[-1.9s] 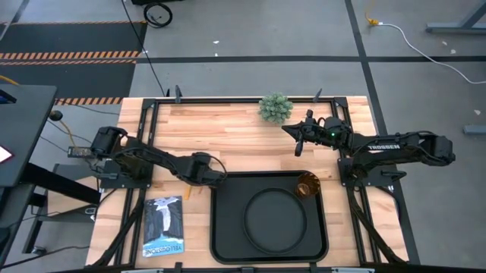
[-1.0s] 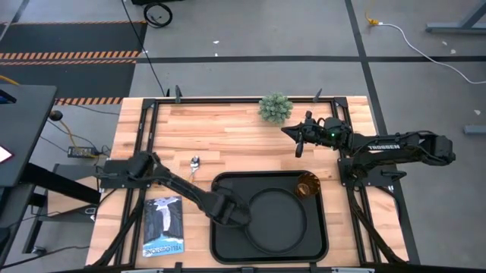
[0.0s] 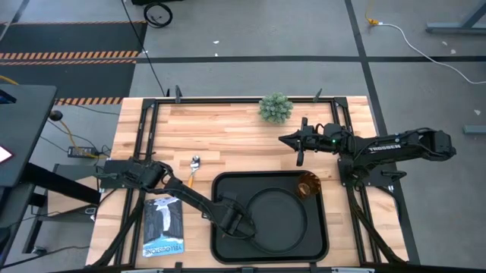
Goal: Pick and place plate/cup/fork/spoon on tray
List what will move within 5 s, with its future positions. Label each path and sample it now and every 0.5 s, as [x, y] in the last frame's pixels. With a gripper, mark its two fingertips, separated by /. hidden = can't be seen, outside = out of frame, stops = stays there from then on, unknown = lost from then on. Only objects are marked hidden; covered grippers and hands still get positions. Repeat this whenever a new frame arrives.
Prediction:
robot's left gripper: [224, 210]/[233, 212] [227, 205]/[234, 207] [229, 202]/[236, 204] [235, 202]/[242, 203] [232, 208]/[239, 210] [226, 210]/[232, 214] [226, 212]/[229, 218] [230, 217]/[232, 225] [232, 210]/[237, 215] [232, 214]/[235, 216] [235, 216]/[237, 217]

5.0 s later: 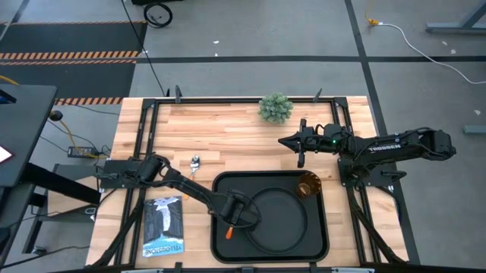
robot's left gripper: [235, 216]/[237, 217] [237, 216]/[238, 217] [238, 217]/[239, 217] [237, 216]/[240, 216] [238, 213]/[244, 214] [244, 212]/[249, 212] [246, 210]/[251, 211] [231, 212]/[236, 213] [235, 214]/[240, 214] [239, 215]/[243, 216] [240, 218]/[244, 218]

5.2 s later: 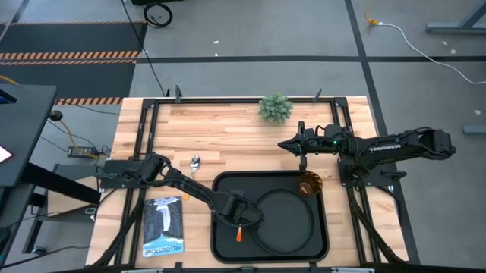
robot's left gripper: [240, 218]/[244, 218] [239, 223]/[244, 222] [242, 225]/[247, 225] [243, 224]/[248, 224] [243, 224]/[248, 224] [242, 222]/[247, 223] [244, 223]/[248, 223] [244, 223]/[249, 223] [246, 223]/[250, 223] [227, 210]/[230, 211] [209, 191]/[210, 192]

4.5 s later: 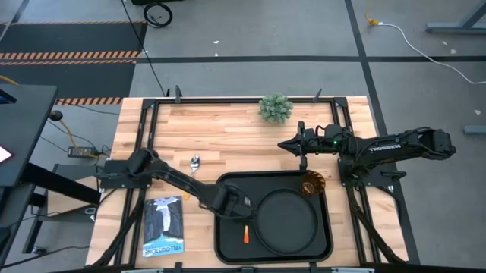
robot's left gripper: [227, 210]/[230, 211] [209, 191]/[210, 192] [196, 187]/[196, 187] [184, 182]/[189, 184] [195, 181]/[202, 184] [187, 173]/[193, 176] [183, 166]/[187, 169] [191, 168]/[194, 169] [190, 169]/[196, 172] stops

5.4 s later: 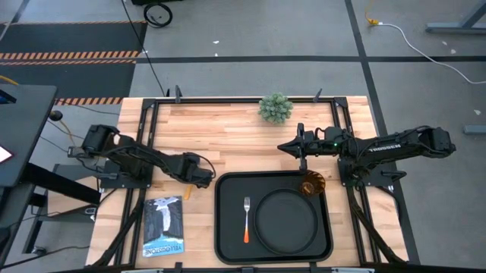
spoon with yellow-orange handle: [191, 177] [192, 178] [195, 180] [211, 184] [230, 205] [231, 216] stops
robot's left gripper: [190, 174]/[196, 176] [192, 177]/[194, 178] [194, 179]/[197, 179] [209, 181]/[211, 182] [229, 201]/[232, 202] [230, 215]/[232, 215] [229, 215]/[232, 216] [230, 216]/[236, 216] [225, 206]/[232, 208] [246, 170]/[251, 176] [247, 140]/[247, 142]
robot's right gripper: [278, 148]/[278, 147] [278, 148]/[278, 147] [278, 148]/[278, 147] [278, 148]/[278, 148] [278, 150]/[278, 150] [278, 151]/[278, 151] [278, 151]/[278, 151] [278, 151]/[278, 151] [278, 150]/[278, 150] [279, 151]/[279, 151] [291, 133]/[291, 133]

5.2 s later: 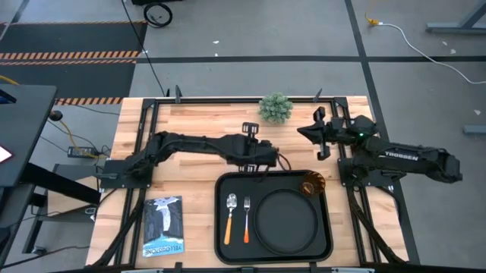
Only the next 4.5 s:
robot's left gripper: [252, 143]/[252, 143] [249, 150]/[249, 150] [237, 160]/[237, 160] [217, 156]/[217, 156] [202, 156]/[202, 156] [199, 156]/[199, 156] [194, 156]/[194, 156] [191, 160]/[191, 162] stops
robot's right gripper: [298, 130]/[298, 130] [311, 139]/[311, 139] [308, 146]/[308, 146] [307, 144]/[307, 144] [306, 147]/[306, 147] [308, 159]/[308, 159] [309, 170]/[309, 169] stops

